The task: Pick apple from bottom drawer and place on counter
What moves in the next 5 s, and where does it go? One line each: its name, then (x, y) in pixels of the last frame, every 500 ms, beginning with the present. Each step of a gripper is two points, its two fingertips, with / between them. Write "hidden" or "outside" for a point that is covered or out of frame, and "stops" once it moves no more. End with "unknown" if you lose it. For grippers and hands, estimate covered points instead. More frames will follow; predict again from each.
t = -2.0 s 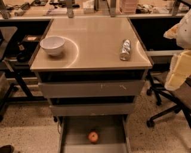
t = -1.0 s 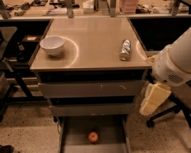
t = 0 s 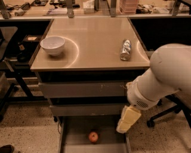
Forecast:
robot gripper with yellow fingers: (119, 131)/(126, 85) (112, 135)/(120, 94) (109, 137)/(118, 98) (107, 139)/(116, 104) (106, 140)/(115, 108) (106, 142)/(114, 111) (105, 143)/(114, 115) (104, 144)/(113, 118) (104, 145)/(112, 120) (100, 145)/(108, 122) (97, 146)/(105, 124)

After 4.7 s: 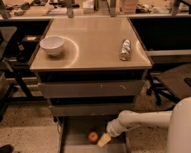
robot gripper with yellow fingers: (99, 146)/(107, 123) (97, 146)/(105, 125) (95, 146)/(104, 125) (95, 146)/(103, 126) (94, 145)/(103, 126) (93, 147)/(102, 128) (92, 147)/(101, 129) (91, 148)/(100, 130) (90, 147)/(99, 130) (89, 147)/(98, 129) (88, 146)/(96, 130)

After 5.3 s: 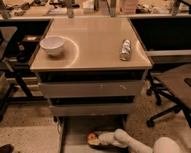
red apple: (92, 138) (92, 138) (92, 138) (91, 138) (91, 138) (90, 139) (88, 139) (86, 138) (86, 135) (85, 132) (84, 128)
robot gripper with yellow fingers: (88, 142)/(93, 133) (88, 142)/(93, 133) (88, 142)/(93, 133) (87, 142)/(92, 133) (86, 142)/(92, 133) (85, 142)/(91, 133) (83, 143)/(90, 133) (81, 142)/(88, 132) (80, 139)/(88, 129) (79, 136)/(87, 125) (78, 133)/(86, 121)

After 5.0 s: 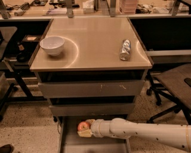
red apple: (84, 128) (83, 126) (84, 123) (83, 118) (83, 113) (83, 109) (83, 104) (82, 94) (82, 88) (84, 81) (87, 72)
robot gripper with yellow fingers: (78, 133)/(86, 121) (77, 131)/(85, 119) (77, 128)/(85, 116) (76, 123)/(85, 111) (75, 119)/(85, 106) (75, 114)/(85, 101) (74, 110)/(85, 96) (73, 100)/(85, 86) (73, 94)/(85, 79) (74, 87)/(87, 73) (77, 77)/(90, 64)

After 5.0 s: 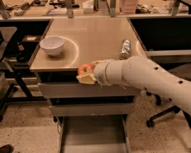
red apple: (87, 72) (88, 68) (88, 61) (89, 59) (88, 55) (86, 49) (86, 47) (85, 48) (86, 50) stops
robot gripper with yellow fingers: (77, 77)/(90, 64) (78, 72)/(90, 60) (79, 65)/(90, 54) (80, 63)/(91, 53) (80, 58)/(90, 49) (78, 52)/(87, 44) (77, 49)/(87, 42) (77, 50)/(86, 43) (78, 51)/(86, 44) stops

